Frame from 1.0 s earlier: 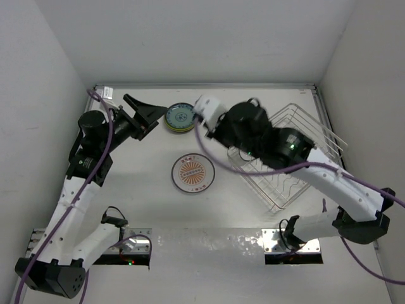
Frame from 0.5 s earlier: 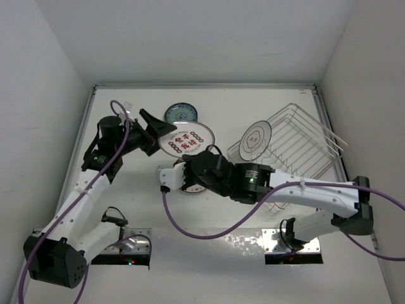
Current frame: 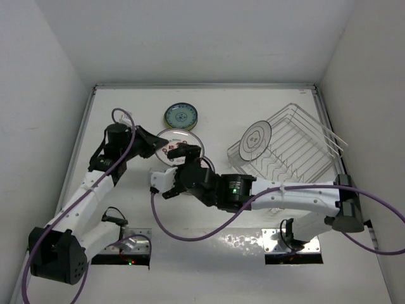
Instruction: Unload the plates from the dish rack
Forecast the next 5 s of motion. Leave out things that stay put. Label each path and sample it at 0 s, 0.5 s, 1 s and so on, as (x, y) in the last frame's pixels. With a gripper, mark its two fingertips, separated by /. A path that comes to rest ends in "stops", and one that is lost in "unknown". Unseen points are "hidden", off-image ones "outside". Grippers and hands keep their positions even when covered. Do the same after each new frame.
white plate with red characters: (180, 148) (188, 168) (192, 173) stops
white plate with dark line pattern: (255, 141) (255, 141) (255, 141) (255, 141) (256, 138) (258, 127) (210, 114) (197, 138) (188, 156) (186, 170) (191, 172)
robot's left gripper: (166, 142)/(167, 141) (175, 161)/(178, 159) (165, 160)/(184, 150) (140, 144)/(164, 139) (138, 151)/(163, 148) (137, 144)/(162, 140) (154, 122)/(170, 111) (174, 143)/(182, 137) (172, 154)/(173, 154) (167, 168)/(183, 158) (157, 154)/(179, 148)
robot's right gripper: (176, 168)/(180, 142) (217, 123)/(242, 113) (232, 120)/(256, 123) (244, 125)/(258, 132) (254, 128)/(254, 129) (259, 115)/(259, 115) (210, 126)/(210, 126) (193, 153)/(193, 153) (191, 165)/(202, 140) (209, 151)/(230, 131) (235, 148)/(260, 140)

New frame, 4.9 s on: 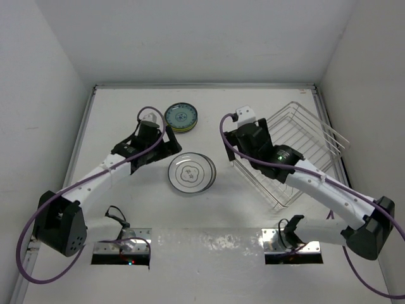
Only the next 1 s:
robot's left gripper: (160, 155)/(180, 148) (132, 142)/(157, 136) (99, 151)/(124, 138)
robot's right gripper: (232, 145)/(256, 136) (260, 147)/(288, 142) (287, 155)/(318, 153)

